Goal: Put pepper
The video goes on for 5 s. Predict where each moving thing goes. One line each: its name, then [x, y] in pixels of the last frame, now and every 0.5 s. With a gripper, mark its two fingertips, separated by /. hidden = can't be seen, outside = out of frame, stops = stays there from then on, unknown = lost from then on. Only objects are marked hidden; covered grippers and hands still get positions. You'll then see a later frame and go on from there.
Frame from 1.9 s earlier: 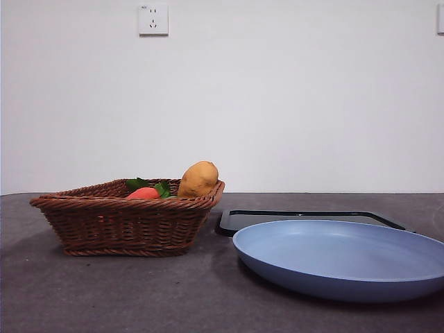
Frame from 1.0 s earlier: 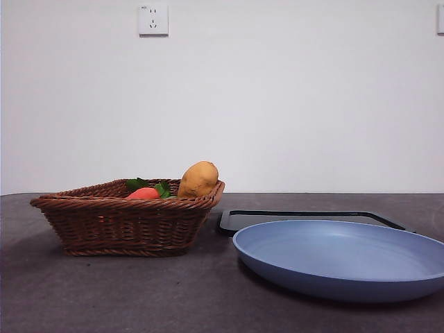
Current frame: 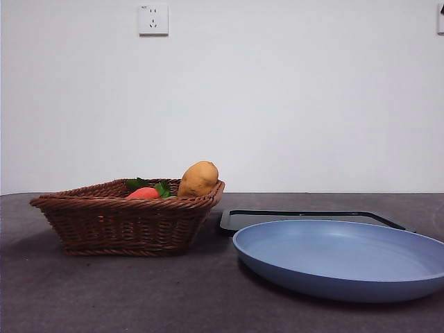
blue plate: [344, 261] [344, 261] [344, 261] [344, 251] [346, 185] [356, 82] [358, 74] [358, 71] [356, 74] [329, 116] [305, 136]
green pepper: hidden hidden hidden hidden hidden hidden hidden hidden [158, 163] [192, 82] [261, 94]
left gripper: outside outside outside outside [65, 74]/[103, 43] [138, 161]/[176, 157] [150, 195]/[183, 192] [153, 209]/[176, 208] [152, 176]/[174, 181] [196, 96]/[217, 88] [258, 104]/[286, 99]
right gripper: outside [408, 157]/[443, 146] [398, 237]/[439, 229] [406, 243]/[420, 237] [414, 165]/[426, 164] [437, 68]/[443, 71] [440, 60]/[443, 63] [441, 57]/[443, 60] [439, 61]/[443, 65] [402, 109]/[413, 109] [373, 132]/[391, 130]

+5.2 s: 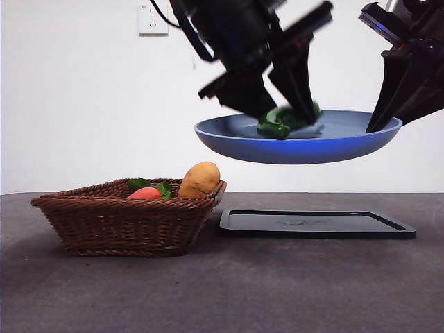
blue plate: [298, 137] [301, 139] [307, 142] [311, 183] [307, 212] stops
green pepper: [289, 120] [298, 127] [308, 130] [313, 176] [311, 205] stops
left gripper: [281, 123]/[312, 124] [280, 131]/[322, 128] outside outside outside outside outside outside outside outside outside
right gripper: [367, 133]/[386, 131] [371, 133]/[390, 133] [377, 134]/[391, 140] [366, 178]/[374, 184] [361, 205]/[374, 212] [361, 191]/[385, 202] outside outside outside outside outside

